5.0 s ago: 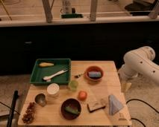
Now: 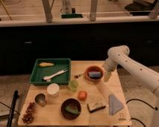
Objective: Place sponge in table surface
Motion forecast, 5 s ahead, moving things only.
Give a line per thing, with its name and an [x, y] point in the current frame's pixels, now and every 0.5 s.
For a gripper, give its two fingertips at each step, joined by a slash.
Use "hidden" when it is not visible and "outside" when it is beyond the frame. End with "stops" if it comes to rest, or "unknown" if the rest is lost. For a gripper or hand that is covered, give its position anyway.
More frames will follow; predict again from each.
blue sponge: [95, 75] [95, 75] [95, 75] [95, 75] [95, 75] [94, 75] [94, 74] [94, 72] [94, 71] [95, 69] [95, 67]
robot's right gripper: [105, 82]/[103, 68] [105, 82]/[103, 68] [105, 82]/[103, 68] [105, 82]/[102, 69] [101, 81]/[98, 69] [100, 81]/[96, 69] [98, 81]/[95, 71] [97, 77]/[97, 75] [98, 76]/[98, 76] [99, 74]/[99, 73] [100, 68]/[100, 67]

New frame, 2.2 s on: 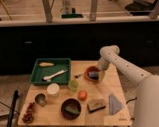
blue sponge: [94, 75] [94, 75] [94, 73] [94, 72] [95, 70] [95, 68] [95, 68] [95, 70] [96, 72] [96, 75] [96, 77]
robot's right gripper: [100, 81]/[97, 69] [99, 82]/[96, 69] [98, 79]/[96, 73] [97, 77]/[97, 76] [99, 76]/[99, 75] [100, 71]/[100, 70] [100, 67]/[99, 66] [101, 70]/[100, 69] [102, 74]/[101, 73] [103, 80]/[102, 79] [104, 85]/[103, 84]

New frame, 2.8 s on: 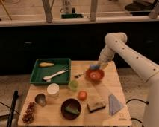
blue sponge: [95, 67] [95, 69] [96, 72] [96, 74] [96, 76] [96, 78] [96, 81] [97, 83] [97, 85] [97, 87] [97, 90]
robot's right gripper: [100, 68]/[100, 67] [100, 67]/[100, 66] [101, 72]/[101, 71] [102, 78]/[102, 77] [103, 83]/[102, 82] [103, 87]/[103, 86] [102, 88]/[101, 87] [102, 89]/[101, 88] [102, 90]/[101, 88] [103, 91]/[101, 88] [104, 92]/[101, 87]

